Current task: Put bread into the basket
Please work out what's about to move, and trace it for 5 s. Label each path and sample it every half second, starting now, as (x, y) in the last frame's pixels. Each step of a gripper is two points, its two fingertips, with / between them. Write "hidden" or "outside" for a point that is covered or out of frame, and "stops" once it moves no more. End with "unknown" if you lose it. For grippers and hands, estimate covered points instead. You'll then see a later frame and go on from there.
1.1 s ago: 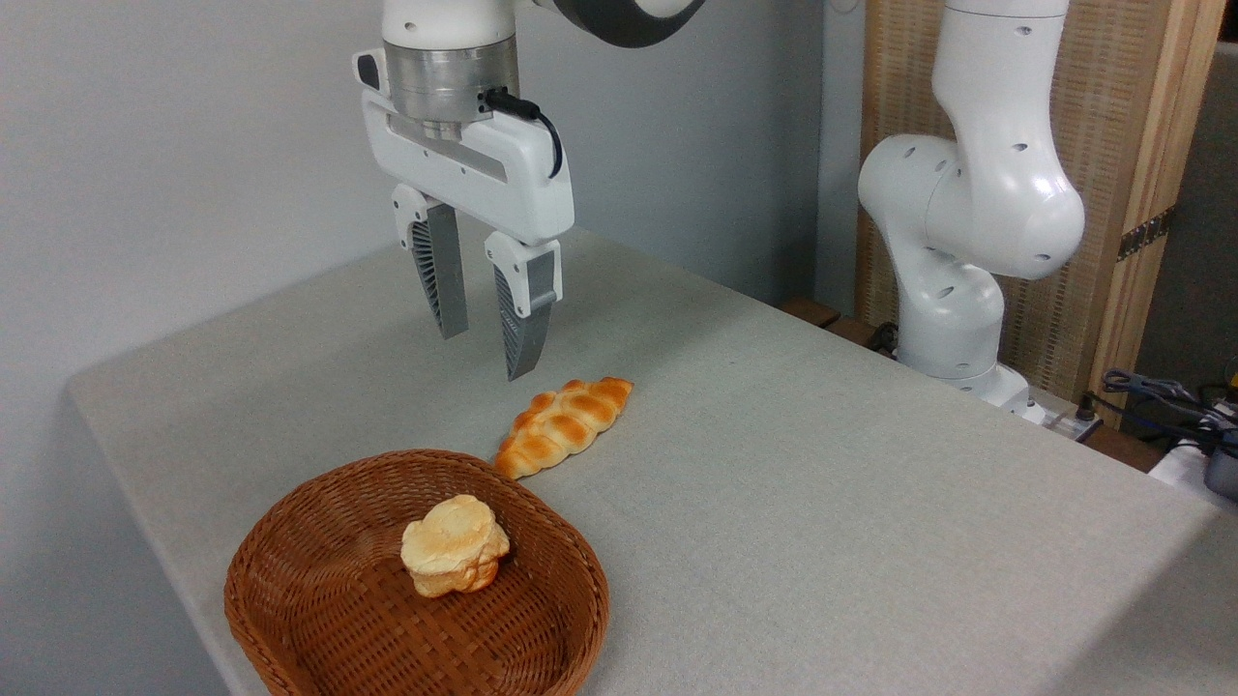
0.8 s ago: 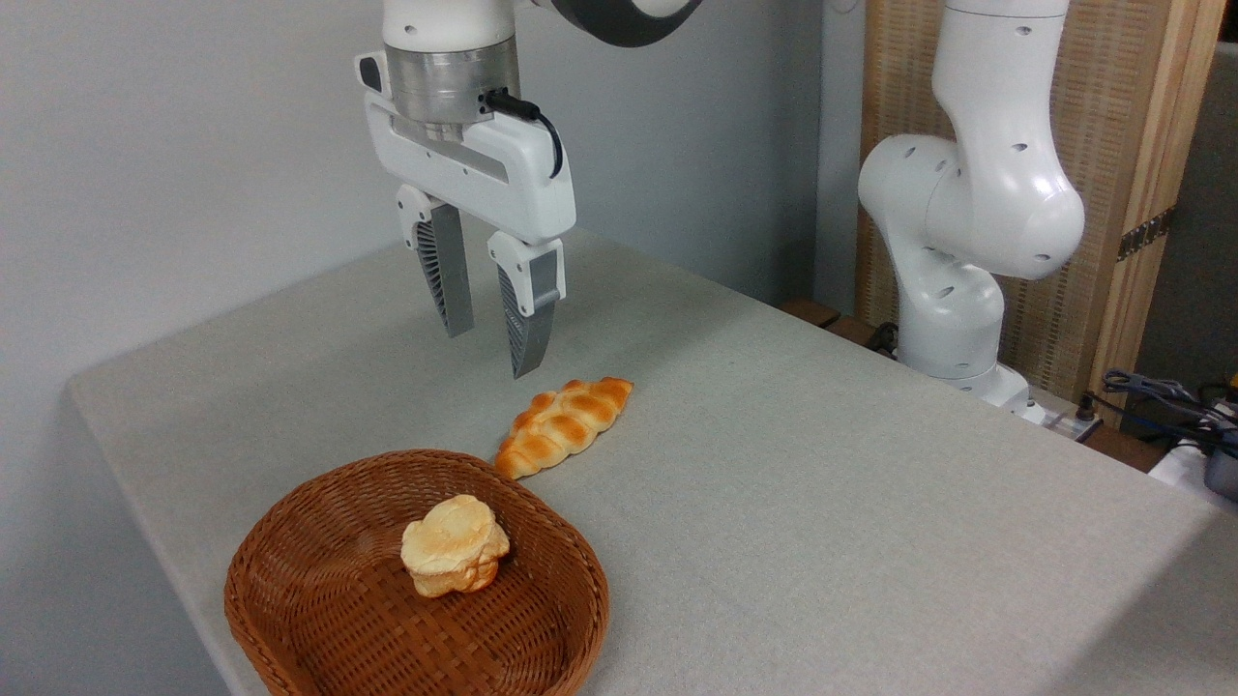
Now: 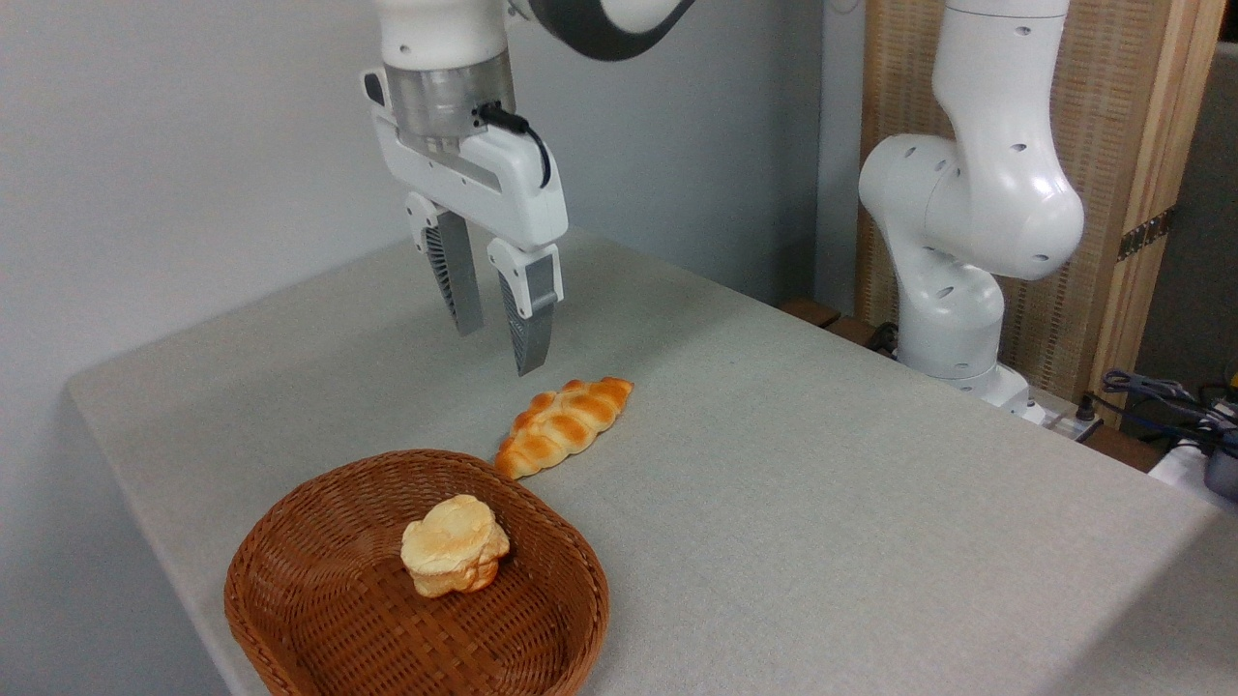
long braided bread: (563, 425) (563, 425) (563, 425) (563, 425) (563, 425) (567, 429) (567, 412) (464, 398) (376, 390) (357, 417) (371, 476)
robot gripper: (468, 333)/(528, 373) (524, 352)/(575, 389) (530, 389)/(578, 423) (536, 406)/(583, 441) (544, 416)/(588, 450) (547, 420)/(578, 443) (547, 398)/(575, 420) (451, 383)/(481, 407) (366, 371)/(402, 402) (336, 371)/(388, 424) (344, 368)/(403, 420)

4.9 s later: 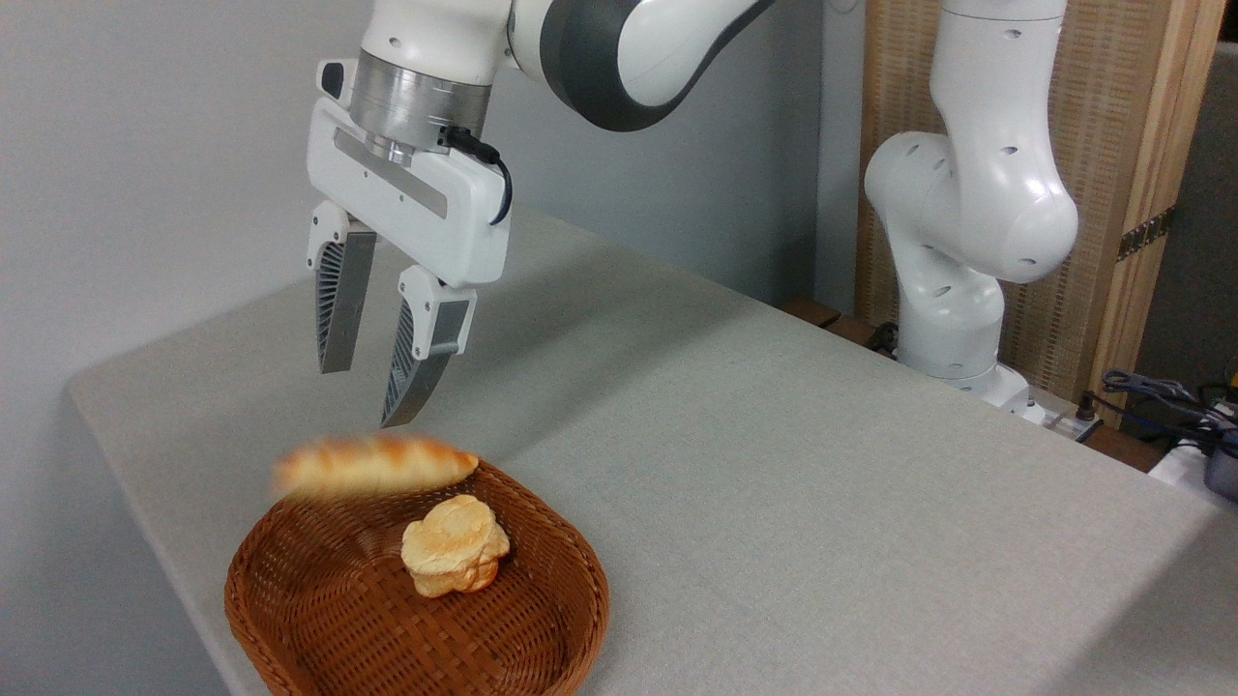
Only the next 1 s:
long braided bread: (371, 468) (368, 509) (366, 551)
robot gripper: (335, 371)/(393, 425) (381, 354)/(444, 401) (427, 336)/(495, 377)

